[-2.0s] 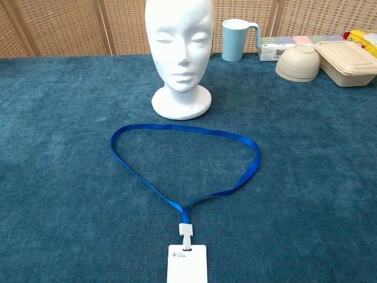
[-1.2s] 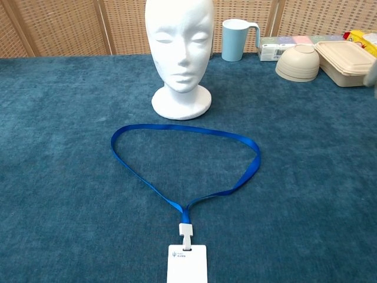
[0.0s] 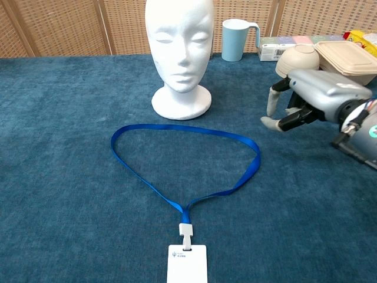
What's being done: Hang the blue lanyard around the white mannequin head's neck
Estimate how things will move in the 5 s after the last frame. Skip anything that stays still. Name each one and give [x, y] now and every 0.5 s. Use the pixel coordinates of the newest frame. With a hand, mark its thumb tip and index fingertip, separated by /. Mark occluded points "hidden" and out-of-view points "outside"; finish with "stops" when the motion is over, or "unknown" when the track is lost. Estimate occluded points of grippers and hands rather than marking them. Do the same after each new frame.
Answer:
right robot hand: [263, 119]/[270, 115] [253, 136]/[262, 130] [249, 143]/[259, 137] [247, 145]/[256, 140] [247, 146]/[257, 142] [246, 146]/[258, 144] [247, 146]/[259, 146] [250, 146]/[260, 148] [252, 147]/[261, 149] [252, 145]/[261, 148] [251, 141]/[260, 144]

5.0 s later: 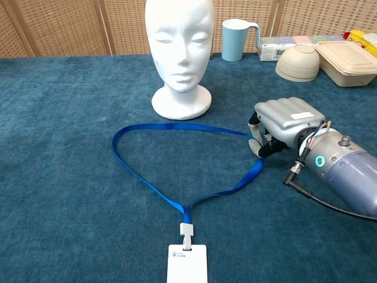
left robot hand: outside outside [75, 127]/[76, 109] [102, 127]/[101, 116] [117, 133]/[115, 124] [124, 131]/[122, 123] [129, 132]/[126, 124] [130, 132]/[126, 126] [130, 133]/[124, 128] [129, 133]/[121, 130] [126, 129]/[118, 127]
right robot hand: [251, 141]/[260, 144] [248, 141]/[258, 143] [249, 142]/[259, 145] [250, 144]/[260, 147] [251, 146]/[261, 149] [253, 148]/[262, 150] [254, 149]/[263, 151] stops

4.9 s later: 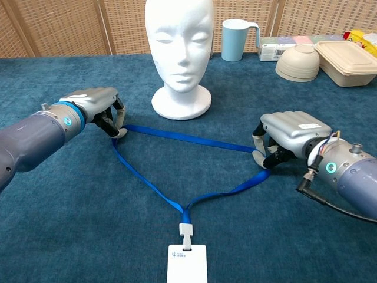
blue lanyard with ID badge: [189, 203] [188, 202] [185, 191] [185, 159] [190, 100] [191, 72] [191, 46] [191, 44] [190, 45] [190, 50] [191, 54]
left robot hand: [126, 130]/[118, 128] [126, 122]/[118, 120] [124, 101]/[113, 100] [120, 53]/[106, 52] outside outside outside outside outside outside outside
right robot hand: [254, 152]/[264, 154] [252, 148]/[262, 150] [245, 126]/[254, 128] [246, 70]/[256, 72] outside outside outside outside outside outside outside

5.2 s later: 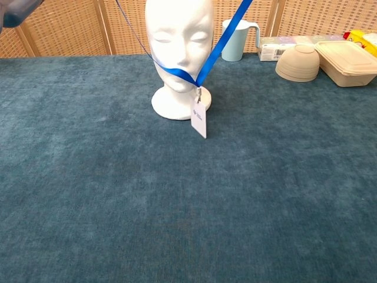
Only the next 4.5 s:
blue lanyard with ID badge: [192, 55] [191, 58] [194, 62] [212, 79] [201, 100] stops

